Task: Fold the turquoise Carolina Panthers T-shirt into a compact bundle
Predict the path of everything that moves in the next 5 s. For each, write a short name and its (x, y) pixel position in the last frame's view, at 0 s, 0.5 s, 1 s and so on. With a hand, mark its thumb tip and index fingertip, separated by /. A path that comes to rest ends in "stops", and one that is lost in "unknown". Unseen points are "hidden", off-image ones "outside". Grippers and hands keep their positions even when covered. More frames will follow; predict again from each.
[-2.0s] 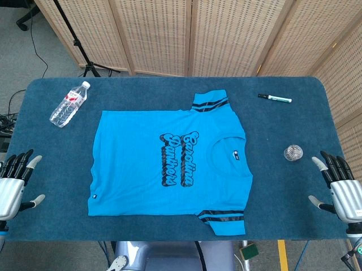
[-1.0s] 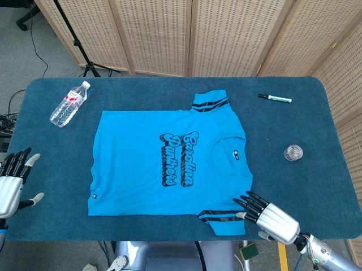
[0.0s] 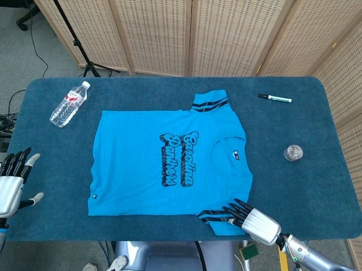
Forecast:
left robot hand: (43, 194)/(40, 154) (44, 194)/(40, 155) (44, 194)/(40, 155) (44, 194)/(40, 155) (43, 193)/(40, 154) (44, 194)/(41, 155) (46, 194)/(45, 156) (53, 200)/(58, 167) (67, 216)/(79, 192) (79, 222)/(91, 205) (85, 220)/(95, 207)
right robot hand: (248, 237)/(229, 221) (246, 235)/(229, 222) (243, 232)/(227, 221) (240, 231)/(226, 221) (237, 230)/(225, 222) (236, 228)/(230, 222) (239, 226)/(232, 222) (241, 224)/(236, 221) (243, 221)/(238, 218) stops

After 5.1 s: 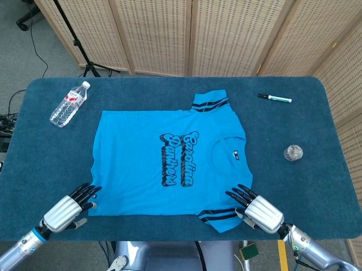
turquoise Carolina Panthers T-shirt: (174, 163) (174, 163) (174, 163) (174, 163) (174, 163) (172, 166) (169, 179) (167, 189) (167, 192) (167, 192) (168, 186)
left robot hand: (86, 220)/(96, 207) (90, 217)/(100, 206) (93, 216)/(100, 207) (93, 213)/(97, 209) (92, 215)/(94, 211) (88, 222)/(91, 218) (83, 238)/(86, 234) (79, 250)/(81, 246) (77, 252)/(79, 248) (79, 246)/(81, 242) (84, 220)/(87, 216)
right robot hand: (244, 220)/(239, 217) (245, 219)/(240, 216) (245, 219)/(241, 216) (245, 219)/(241, 216) (246, 222)/(242, 220) (247, 238)/(243, 235) (253, 255)/(249, 253) (255, 269)/(251, 267) (255, 270)/(251, 270) (255, 262)/(251, 260) (254, 229)/(250, 226)

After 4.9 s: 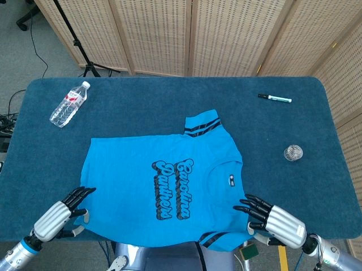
turquoise Carolina Panthers T-shirt: (167, 189) (168, 173) (168, 168) (168, 162) (167, 159) stops
left robot hand: (83, 227)/(86, 222) (87, 194)/(89, 189) (92, 171)/(93, 165) (95, 153)/(96, 147) (97, 141)/(98, 136) (96, 139)/(96, 131) (96, 139)/(95, 117) (93, 140)/(92, 113) (92, 142)/(91, 115) (93, 144)/(93, 117) (94, 152)/(99, 126)
right robot hand: (255, 235)/(251, 233) (251, 201)/(247, 198) (242, 169)/(239, 165) (231, 143)/(229, 139) (228, 125)/(226, 122) (228, 121)/(226, 117) (227, 119)/(225, 116) (223, 113)/(221, 109) (221, 113)/(219, 95) (226, 113)/(227, 78) (247, 121)/(247, 84)

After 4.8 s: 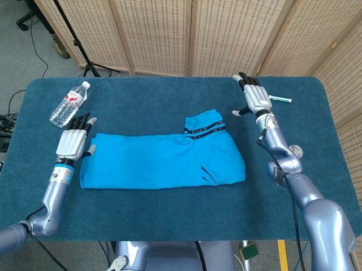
left robot hand: (94, 146)/(96, 119) (93, 163)/(103, 137) (71, 174)/(89, 146) (74, 188)/(95, 164) (74, 193)/(97, 168) (78, 191)/(100, 167) (81, 188)/(102, 167) (83, 186)/(103, 168) (84, 185)/(104, 167) (85, 184)/(106, 167) (88, 186)/(105, 172)
right robot hand: (232, 112)/(233, 76) (268, 134)/(269, 97) (300, 154)/(307, 115) (310, 162)/(324, 124) (311, 163)/(326, 125) stops

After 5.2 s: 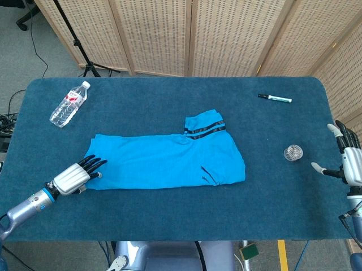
turquoise Carolina Panthers T-shirt: (168, 158) (168, 158) (167, 156) (166, 156) (158, 158) (138, 162) (115, 167) (101, 169) (105, 169) (119, 169) (125, 169)
left robot hand: (88, 186)/(101, 176) (86, 182)/(95, 176) (84, 180)/(89, 177) (83, 179)/(87, 177) (73, 178)/(78, 176) (49, 177)/(53, 174) (24, 178)/(28, 175) (9, 176)/(13, 174) (29, 171)/(33, 168) (74, 169)/(80, 165) (110, 172)/(116, 171)

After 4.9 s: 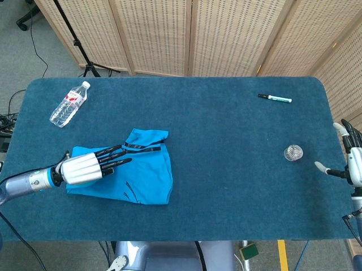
turquoise Carolina Panthers T-shirt: (124, 169) (128, 170) (130, 170) stops
left robot hand: (105, 172)/(111, 171) (127, 171)/(134, 169) (146, 185)/(152, 185) (157, 192)/(168, 192) (153, 180)/(177, 173) (141, 161)/(155, 147) (131, 155)/(138, 142) (134, 164)/(141, 149) (135, 162)/(142, 149) (136, 162)/(140, 152) (136, 161)/(139, 153)

